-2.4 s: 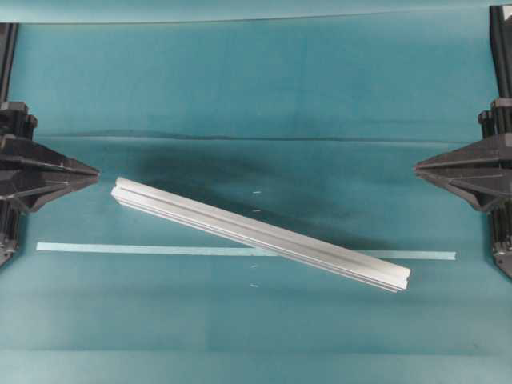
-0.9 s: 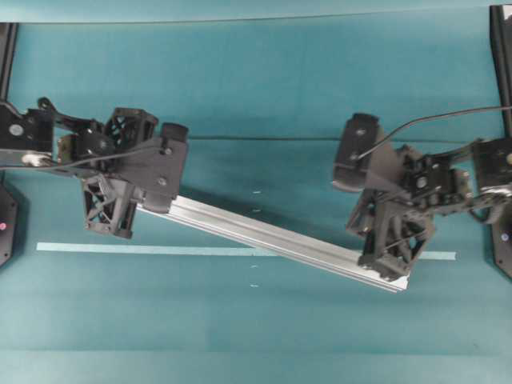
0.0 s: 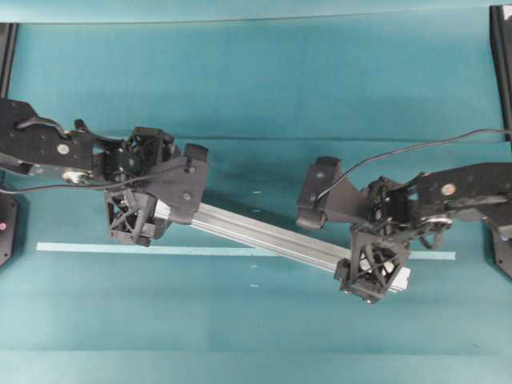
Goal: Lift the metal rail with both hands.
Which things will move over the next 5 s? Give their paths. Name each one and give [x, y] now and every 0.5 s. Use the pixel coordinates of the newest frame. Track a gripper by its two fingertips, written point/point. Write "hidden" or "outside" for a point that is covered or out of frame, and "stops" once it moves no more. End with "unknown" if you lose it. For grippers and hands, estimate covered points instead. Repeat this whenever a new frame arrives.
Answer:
silver metal rail: [261, 234] [261, 234] [261, 234] [260, 234] [259, 232] [262, 220] [266, 205] [265, 185] [264, 173] [264, 176] [264, 179]
robot's left gripper: [186, 180]/[172, 230] [187, 183]/[174, 231] [186, 186]/[174, 232] [179, 200]/[173, 220] [179, 199]/[173, 219] [170, 186]/[164, 208] [160, 165]/[153, 190] [152, 164]/[147, 192] [139, 158]/[134, 187] [140, 160]/[135, 189] [141, 163]/[136, 192]
robot's right gripper: [339, 285]/[350, 234] [341, 289]/[352, 240] [344, 291]/[356, 243] [348, 281]/[354, 259] [347, 281]/[354, 260] [350, 276]/[358, 253] [367, 258]/[375, 233] [397, 231]/[403, 204] [410, 197]/[415, 166] [408, 194]/[412, 162] [407, 199]/[411, 168]

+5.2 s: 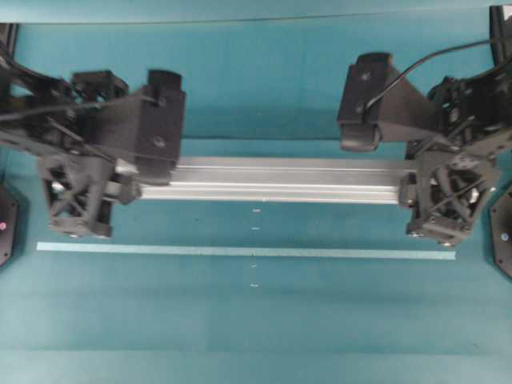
silver metal rail: [264, 180] [259, 198] [254, 216] [251, 226] [251, 230] stops
robot's left gripper: [146, 171]/[142, 198] [163, 196]/[160, 219] [168, 211]/[165, 230] [165, 215]/[162, 233] [167, 223]/[164, 241] [170, 226]/[167, 244] [171, 228]/[169, 246] [172, 229]/[168, 246] [173, 217]/[162, 264] [180, 212]/[169, 261] [178, 196]/[167, 251]
robot's right gripper: [402, 206]/[406, 177] [378, 229]/[382, 203] [354, 246]/[358, 223] [346, 248]/[349, 227] [345, 250]/[348, 228] [346, 249]/[349, 228] [348, 249]/[350, 228] [345, 250]/[348, 229] [339, 264]/[348, 217] [333, 255]/[341, 205] [341, 231]/[347, 176]

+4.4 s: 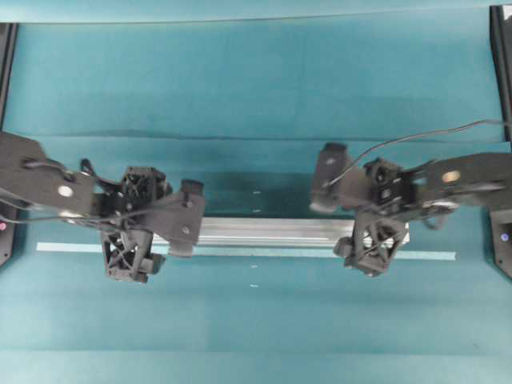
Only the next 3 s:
robot's left gripper: [176, 214]/[166, 262] [179, 198]/[168, 252] [172, 186]/[161, 245] [153, 164]/[142, 231] [132, 145]/[121, 216] stops
robot's right gripper: [334, 258]/[342, 209] [340, 234]/[346, 180] [355, 217]/[359, 159] [407, 200]/[404, 135] [428, 194]/[422, 126] stops

